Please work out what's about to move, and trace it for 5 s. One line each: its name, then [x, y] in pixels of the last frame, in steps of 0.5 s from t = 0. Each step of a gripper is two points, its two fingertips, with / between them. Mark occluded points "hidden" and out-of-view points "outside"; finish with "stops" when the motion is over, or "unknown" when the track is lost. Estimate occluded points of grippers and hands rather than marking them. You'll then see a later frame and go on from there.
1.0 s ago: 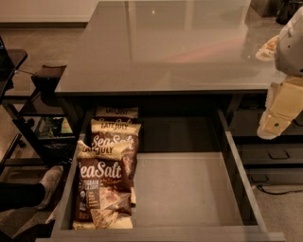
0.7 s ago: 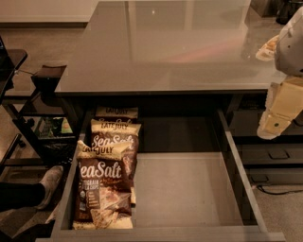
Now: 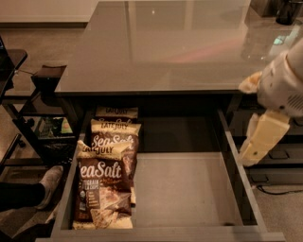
robot gripper: [242, 163]/[240, 88] [229, 177]/[225, 101] [215, 190]/[210, 115] [176, 207]/[180, 134] [157, 207]/[166, 136] [145, 205]/[158, 137] [130, 201]/[152, 139] [117, 196]/[146, 140] [111, 189]/[142, 134] [106, 182]/[137, 129] [99, 177]/[126, 124]

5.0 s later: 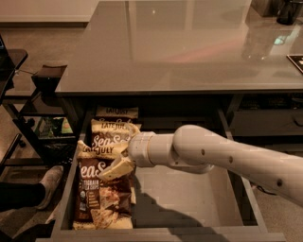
brown Sea Salt chip bag: [103, 186] [103, 186] [103, 186] [103, 186] [104, 186] [103, 186] [103, 187] [103, 188] [103, 188] [110, 183] [129, 166]
robot gripper: [99, 177]/[126, 124] [98, 180]/[117, 125] [99, 184]/[116, 129] [104, 191]/[123, 133] [109, 197]/[130, 138] [109, 193]/[128, 139] [111, 179]/[125, 144] [112, 175]/[121, 150] [114, 172]/[118, 156] [122, 164]/[123, 154] [144, 148]/[144, 139]

